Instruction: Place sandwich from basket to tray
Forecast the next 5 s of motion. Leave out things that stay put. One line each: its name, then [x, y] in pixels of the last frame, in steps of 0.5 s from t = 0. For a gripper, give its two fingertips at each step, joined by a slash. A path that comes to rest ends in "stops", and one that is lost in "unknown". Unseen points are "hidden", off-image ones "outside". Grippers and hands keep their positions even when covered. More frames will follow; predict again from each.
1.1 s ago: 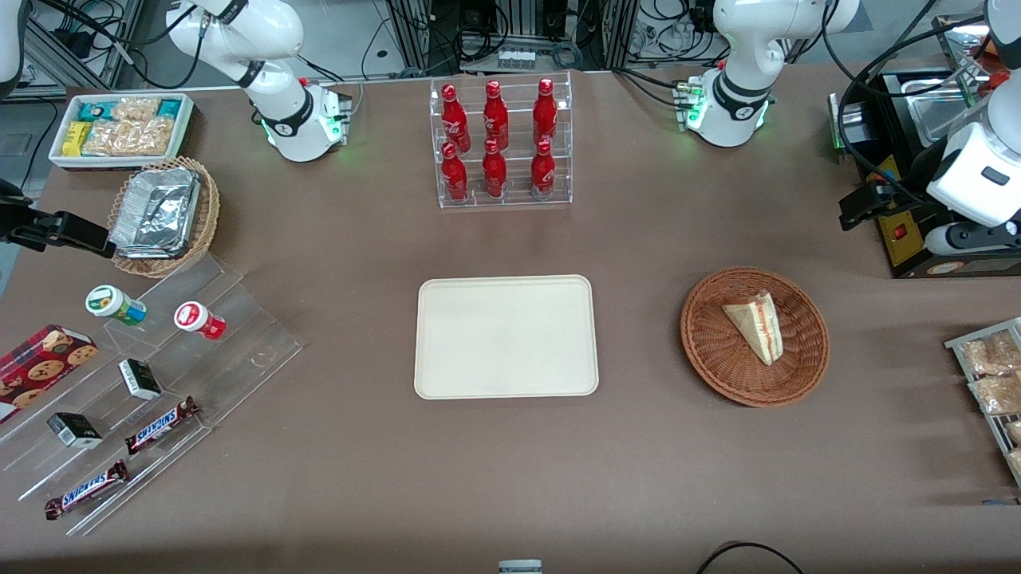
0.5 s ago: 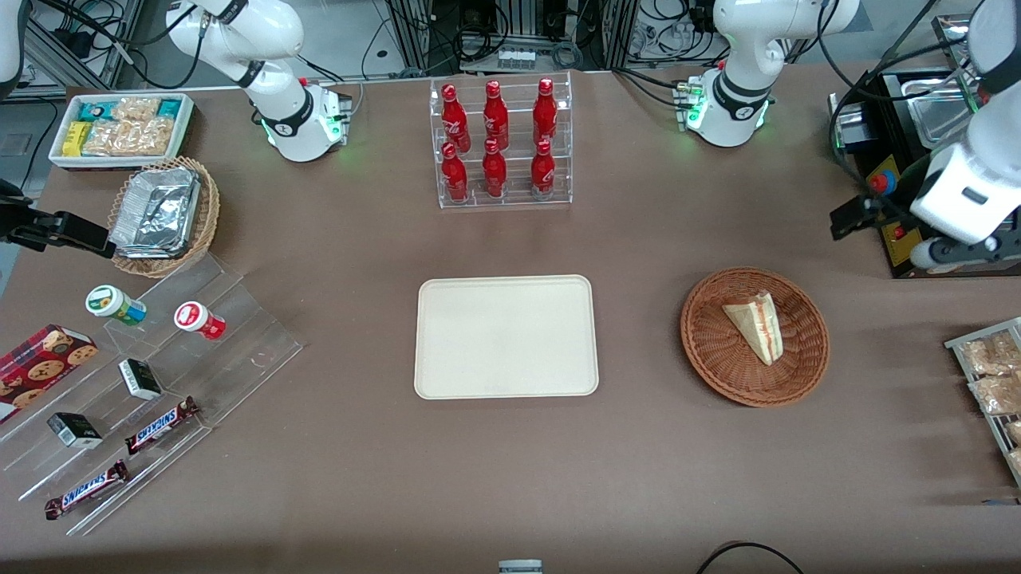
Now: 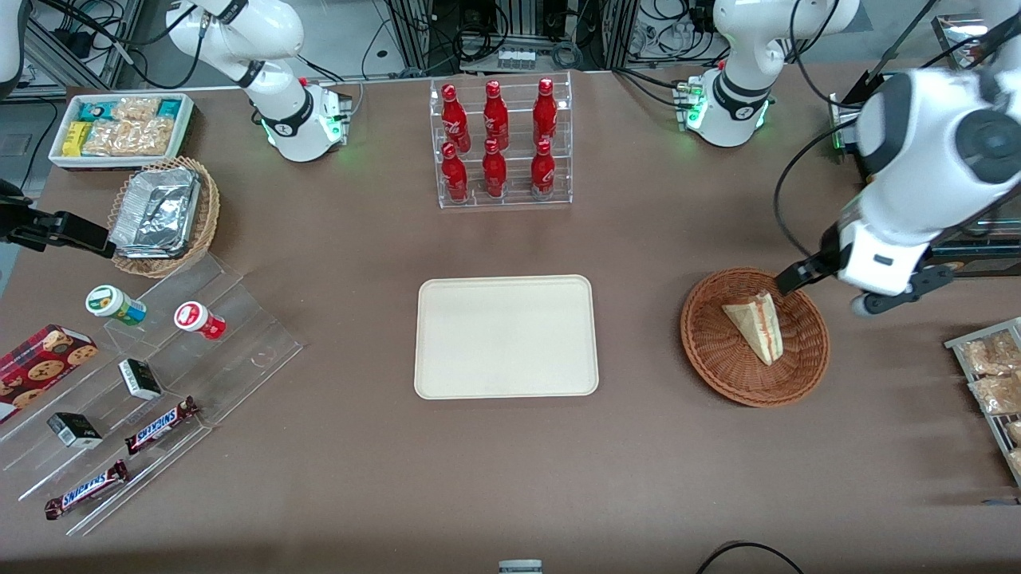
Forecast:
triangular sandwich: [756, 325] [756, 325] [756, 327] [756, 328] [757, 328] [742, 335] [688, 343] [599, 340] [554, 338] [551, 332] [552, 330]
gripper: [782, 292]/[829, 270] [756, 315]/[793, 288] [742, 326]/[778, 302] [744, 324]/[776, 303] [753, 316]/[763, 308] [758, 314]/[764, 310] [684, 314]/[691, 311] [591, 318]/[598, 316] [547, 315]/[554, 315] stops

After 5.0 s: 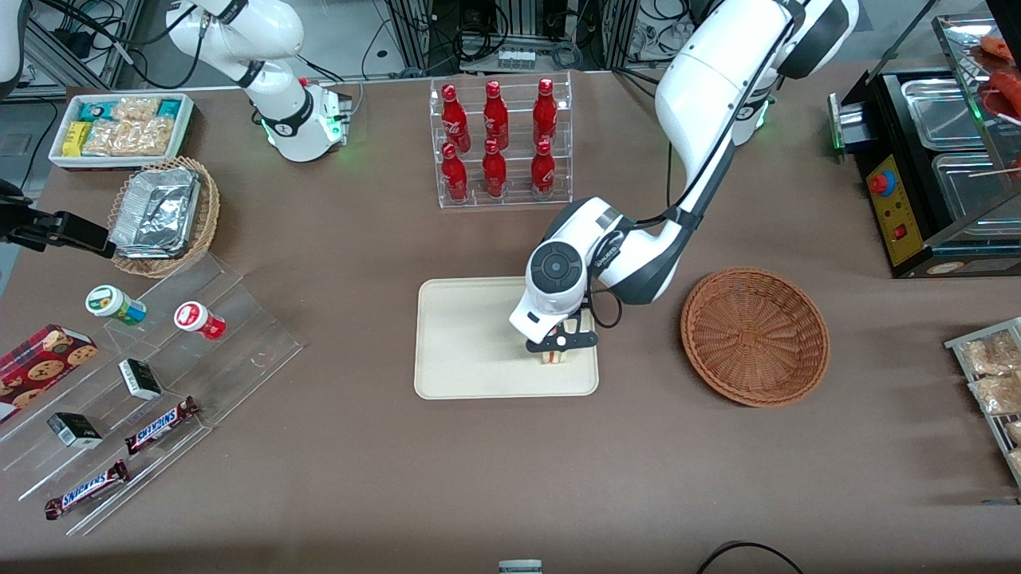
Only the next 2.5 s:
gripper: [554, 313]/[561, 313] [550, 316]/[561, 315] [531, 318]/[571, 314] [537, 328]/[581, 322] [603, 361]/[650, 348] [680, 352]/[731, 340]

